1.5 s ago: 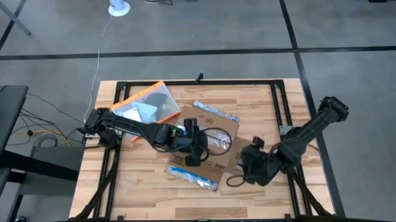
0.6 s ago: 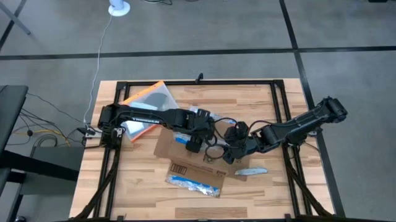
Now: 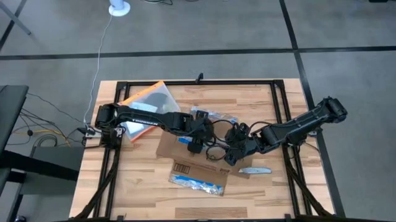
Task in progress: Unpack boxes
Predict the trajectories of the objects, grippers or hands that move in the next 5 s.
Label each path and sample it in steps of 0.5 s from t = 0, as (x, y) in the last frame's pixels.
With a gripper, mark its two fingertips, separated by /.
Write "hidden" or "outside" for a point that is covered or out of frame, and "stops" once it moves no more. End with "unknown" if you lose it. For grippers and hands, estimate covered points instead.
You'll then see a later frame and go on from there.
brown cardboard box: (203, 150) (202, 149) (201, 148) (198, 153) (201, 145) (204, 140) (207, 136) (208, 136) (207, 140) (206, 145) (206, 148)
left gripper: (198, 136)/(201, 138) (196, 136)/(199, 137) (195, 136)/(198, 137) (192, 141)/(195, 142) (194, 133)/(197, 135) (196, 129)/(200, 130) (199, 126)/(202, 127) (200, 124)/(203, 125) (200, 121)/(203, 122) (200, 117)/(204, 118) (202, 113)/(205, 113)
right gripper: (223, 145)/(222, 148) (224, 145)/(223, 149) (225, 146)/(223, 149) (225, 146)/(223, 149) (225, 146)/(224, 149) (226, 146)/(225, 150) (226, 147)/(225, 150) (226, 147)/(225, 150) (221, 134)/(218, 147) (218, 127)/(213, 147) (218, 131)/(213, 151)

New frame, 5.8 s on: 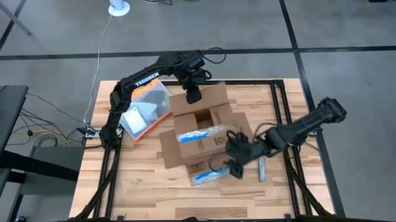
brown cardboard box: (205, 135) (204, 139) (205, 133) (205, 133) (208, 138) (214, 142) (219, 145) (212, 150) (204, 154) (199, 159) (198, 160)
left gripper: (196, 100)/(199, 100) (197, 104)/(200, 104) (196, 102)/(199, 102) (193, 94)/(197, 94) (192, 113)/(195, 113) (192, 130)/(195, 130) (194, 134)/(197, 135) (193, 131)/(196, 132) (193, 128)/(196, 128) (186, 128)/(190, 128) (190, 142)/(194, 143)
right gripper: (227, 142)/(223, 163) (222, 141)/(219, 161) (221, 133)/(220, 154) (222, 138)/(222, 157) (228, 141)/(228, 160) (230, 123)/(229, 143) (237, 113)/(234, 134) (234, 119)/(231, 140) (230, 125)/(228, 146) (234, 110)/(232, 132) (235, 133)/(234, 154)

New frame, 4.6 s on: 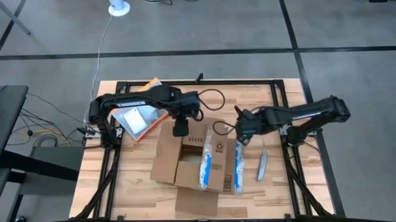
brown cardboard box: (198, 160) (198, 160) (198, 160) (196, 157) (197, 146) (197, 147) (197, 147) (194, 146) (193, 146) (191, 148) (185, 154)
left gripper: (185, 128)/(188, 128) (192, 146)/(195, 146) (199, 152)/(202, 154) (209, 155)/(212, 156) (210, 153)/(213, 155) (212, 156)/(215, 157) (213, 159)/(216, 160) (205, 153)/(208, 154) (193, 144)/(196, 145) (188, 144)/(192, 145) (184, 147)/(187, 148)
right gripper: (235, 106)/(233, 128) (235, 140)/(234, 160) (235, 146)/(232, 164) (229, 152)/(225, 163) (231, 148)/(226, 158) (243, 142)/(241, 153) (250, 137)/(248, 148) (248, 141)/(246, 151) (245, 147)/(242, 158) (244, 151)/(241, 162) (244, 151)/(241, 162)

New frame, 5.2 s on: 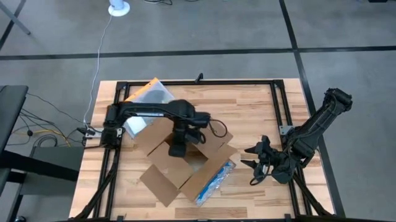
brown cardboard box: (185, 154) (185, 154) (185, 154) (183, 159) (187, 157) (190, 140) (190, 137) (188, 145) (186, 151) (186, 144) (187, 143)
left gripper: (183, 146)/(186, 147) (185, 143)/(188, 145) (185, 147)/(188, 148) (179, 156)/(182, 157) (180, 157)/(183, 158) (177, 155)/(180, 156) (174, 157)/(178, 158) (173, 163)/(176, 165) (171, 173)/(174, 175) (176, 175)/(179, 175) (177, 173)/(180, 174)
right gripper: (244, 151)/(241, 162) (243, 149)/(239, 159) (242, 152)/(238, 161) (242, 153)/(238, 163) (240, 150)/(237, 161) (239, 138)/(237, 151) (225, 120)/(222, 132) (212, 121)/(209, 130) (208, 131)/(205, 136) stops

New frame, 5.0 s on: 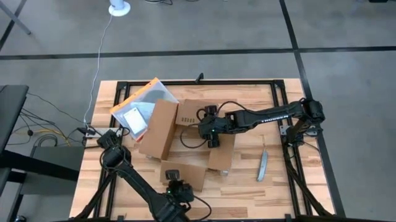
brown cardboard box: (187, 143) (184, 143) (181, 144) (178, 144) (180, 142) (179, 139) (178, 141) (179, 143) (179, 147) stops
left gripper: (177, 173)/(180, 174) (177, 174)/(180, 175) (177, 175)/(180, 175) (177, 175)/(180, 175) (178, 173)/(181, 174) (178, 172)/(181, 173) (177, 174)/(180, 174) (177, 174)/(180, 175) (174, 181)/(177, 182) (165, 184)/(168, 185) (166, 170)/(169, 171)
right gripper: (205, 132)/(204, 136) (197, 132)/(196, 136) (193, 133)/(191, 136) (188, 133)/(187, 137) (184, 134)/(184, 137) (184, 131)/(183, 135) (184, 124)/(184, 128) (188, 124)/(187, 128) (190, 128)/(189, 131) (192, 130)/(190, 133) (207, 123)/(205, 127)

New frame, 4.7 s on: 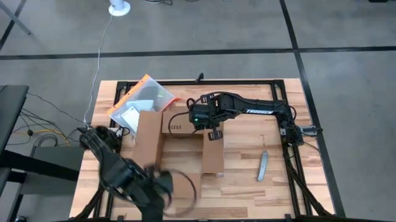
brown cardboard box: (179, 150) (179, 150) (179, 150) (180, 147) (185, 142) (189, 138) (191, 159) (194, 148) (197, 138) stops
left gripper: (160, 183)/(163, 184) (170, 161)/(173, 162) (179, 140)/(182, 141) (181, 132)/(184, 134) (183, 127)/(186, 128) (184, 123)/(187, 124) (187, 131)/(190, 133) (187, 121)/(190, 122) (187, 110)/(190, 111) stops
right gripper: (193, 130)/(191, 133) (216, 118)/(215, 122) (239, 105)/(238, 111) (245, 108)/(245, 115) (247, 117)/(247, 123) (247, 119)/(247, 125) (232, 125)/(234, 132) (220, 140)/(221, 146) (209, 155)/(207, 159) stops

